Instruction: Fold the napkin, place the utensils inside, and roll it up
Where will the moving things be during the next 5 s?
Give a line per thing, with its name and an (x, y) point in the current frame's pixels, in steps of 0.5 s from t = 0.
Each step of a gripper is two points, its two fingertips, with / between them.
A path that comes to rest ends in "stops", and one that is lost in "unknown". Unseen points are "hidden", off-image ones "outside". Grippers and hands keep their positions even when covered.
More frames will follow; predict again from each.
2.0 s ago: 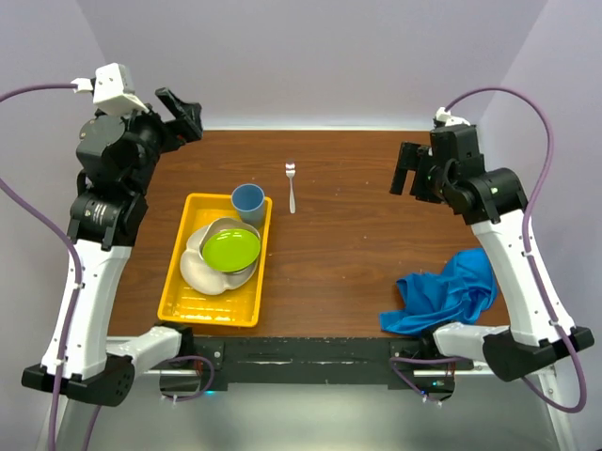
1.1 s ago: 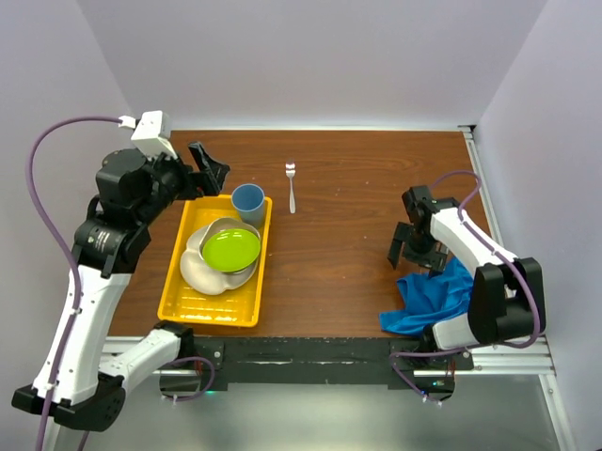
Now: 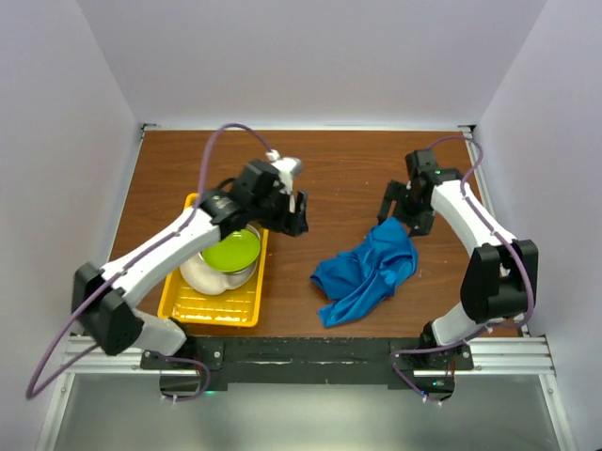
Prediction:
blue cloth napkin: (367, 272) (367, 272) (367, 272) (369, 264) (373, 250) (378, 228) (385, 182) (371, 255) (367, 269) (369, 268) (376, 258)
robot's left gripper: (284, 220)/(306, 228) (342, 243)/(360, 256) (359, 257)/(367, 264) (351, 248)/(351, 248) (323, 174)/(323, 174) (284, 110)/(284, 110) (291, 135)/(291, 135) (284, 219)/(288, 220) (286, 234)/(299, 238) (298, 230)/(306, 233) (294, 233)/(302, 235)
robot's right gripper: (379, 225)/(407, 235) (405, 226)/(426, 234) (403, 240)/(413, 244) (411, 233)/(411, 233) (472, 179)/(472, 179) (509, 153)/(509, 153) (503, 167)/(503, 167) (451, 240)/(477, 250) (399, 210)/(427, 217) (380, 222)/(400, 229) (404, 204)/(423, 214)

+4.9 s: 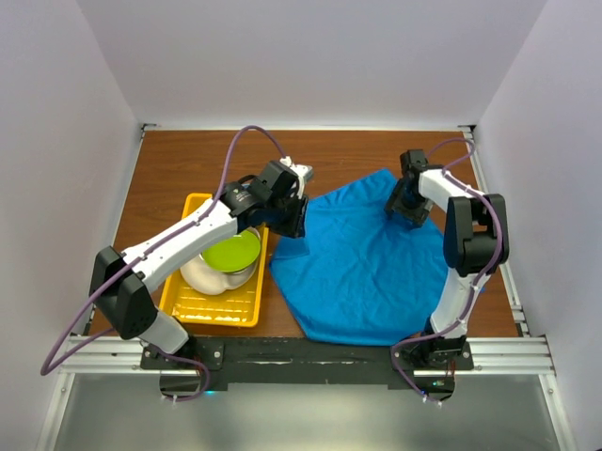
blue cloth napkin: (373, 265) (386, 240) (393, 226) (393, 226) (393, 226) (392, 225) (391, 224) (392, 223) (397, 222) (411, 221) (411, 221)
robot's left gripper: (295, 232)/(303, 234) (295, 232)/(303, 235) (288, 227)/(296, 230) (266, 223)/(277, 226) (267, 224)/(278, 228) (268, 224)/(278, 227) (279, 225)/(289, 228) (287, 225)/(296, 228) (293, 225)/(302, 228) (298, 223)/(307, 227) (294, 237)/(303, 241)
robot's right gripper: (392, 218)/(411, 227) (413, 189)/(437, 198) (336, 197)/(351, 201) (337, 203)/(342, 205) (333, 204)/(338, 206) (330, 200)/(330, 200) (306, 162)/(323, 170) (379, 192)/(398, 198) (400, 207)/(419, 212) (413, 210)/(436, 219) (360, 274)/(390, 278)

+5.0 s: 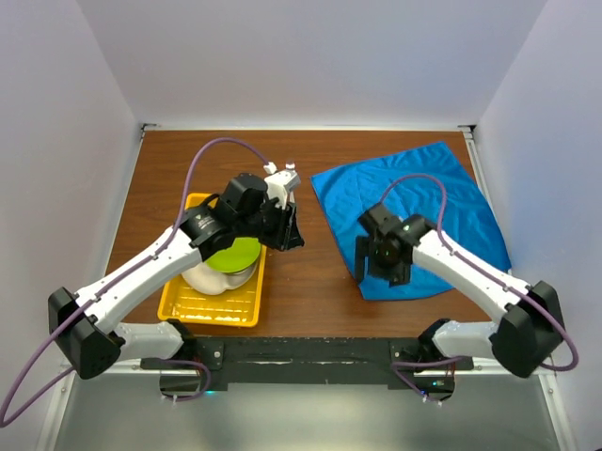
blue cloth napkin: (411, 221) (411, 221) (412, 221) (413, 219) (409, 213) (400, 226) (392, 237) (389, 241) (391, 237) (397, 222) (397, 219)
robot's left gripper: (295, 238)/(303, 242) (293, 241)/(301, 245) (291, 241)/(300, 245) (296, 237)/(305, 241) (303, 233)/(312, 236) (306, 244)/(314, 245) (305, 246)/(314, 247) (320, 241)/(326, 241) (319, 238)/(325, 238) (321, 212)/(329, 213) (295, 220)/(306, 222)
robot's right gripper: (359, 281)/(388, 284) (341, 322)/(372, 319) (359, 302)/(390, 305) (369, 282)/(370, 282) (358, 247)/(358, 247) (343, 288)/(343, 288) (336, 261)/(356, 262) (376, 238)/(396, 242) (392, 244)/(412, 250) (392, 231)/(413, 237) (346, 255)/(372, 250)

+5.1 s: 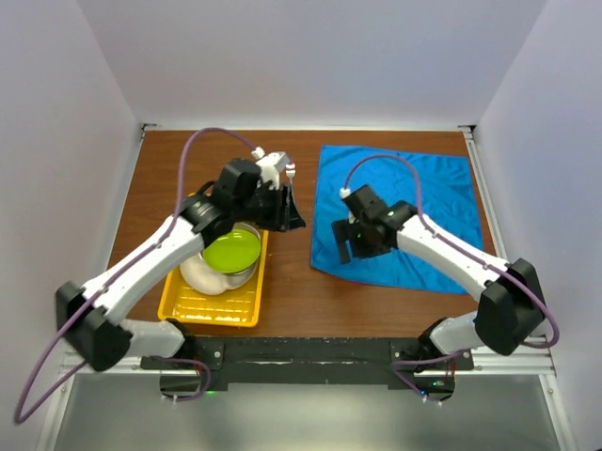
blue cloth napkin: (397, 219) (397, 219) (400, 217) (402, 216) (403, 215) (402, 215) (397, 219) (385, 236) stops
robot's left gripper: (293, 222)/(304, 224) (273, 235)/(285, 238) (272, 235)/(284, 238) (276, 235)/(287, 238) (276, 233)/(288, 236) (273, 233)/(286, 236) (272, 235)/(285, 237) (275, 248)/(287, 249) (308, 253)/(318, 256) (318, 253)/(326, 255) (320, 254)/(328, 256)
robot's right gripper: (343, 260)/(368, 254) (324, 279)/(341, 268) (345, 254)/(345, 254) (341, 235)/(357, 231) (338, 241)/(357, 236) (353, 237)/(353, 237) (321, 255)/(321, 255) (309, 284)/(326, 281) (387, 207)/(403, 212) (425, 184)/(432, 187) (431, 184)/(439, 187)

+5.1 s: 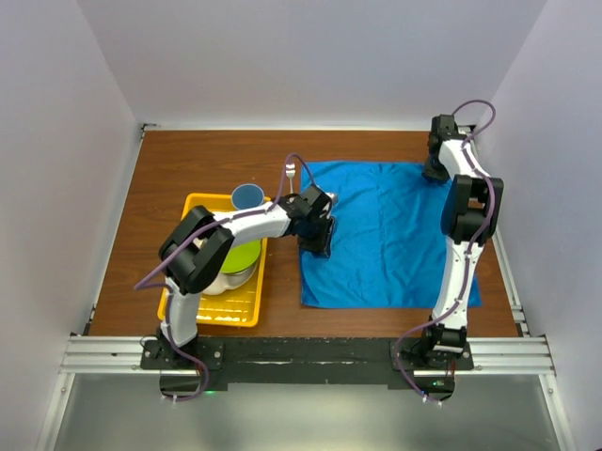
blue cloth napkin: (385, 237) (384, 232) (384, 232) (384, 232) (384, 232) (384, 232) (385, 231) (396, 221) (406, 209) stops
robot's left gripper: (320, 252)/(328, 254) (314, 232)/(326, 235) (265, 224)/(279, 226) (243, 211)/(259, 213) (239, 216)/(256, 218) (240, 216)/(257, 218) (241, 215)/(258, 217) (252, 214)/(268, 216) (266, 204)/(283, 207) (266, 201)/(283, 203) (266, 194)/(283, 195)
robot's right gripper: (432, 181)/(440, 184) (413, 182)/(436, 187) (323, 264)/(352, 251) (294, 315)/(316, 295) (299, 305)/(310, 294) (304, 299)/(308, 295) (319, 276)/(319, 276) (366, 212)/(366, 212) (405, 180)/(405, 180) (428, 163)/(428, 163) (435, 167)/(435, 167)

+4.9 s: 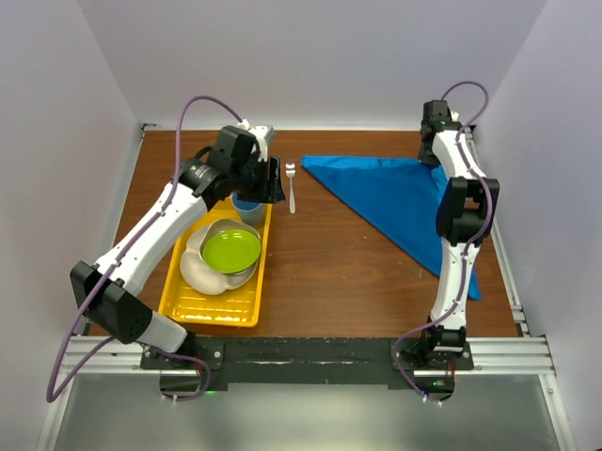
robot's left gripper: (266, 195)/(283, 197) (265, 193)/(282, 194) (269, 193)/(284, 194) (269, 190)/(285, 191) (271, 190)/(286, 190) (271, 189)/(286, 190) (270, 187)/(286, 187) (271, 187)/(286, 187) (272, 187)/(286, 187) (283, 198)/(290, 197) (319, 170)/(319, 170)
robot's right gripper: (433, 167)/(433, 167) (438, 164)/(438, 164) (445, 162)/(445, 162) (442, 166)/(442, 166) (443, 163)/(443, 163) (444, 161)/(444, 161) (446, 162)/(446, 162) (448, 157)/(448, 157) (439, 157)/(458, 164) (420, 175)/(448, 183) (370, 211)/(396, 219)

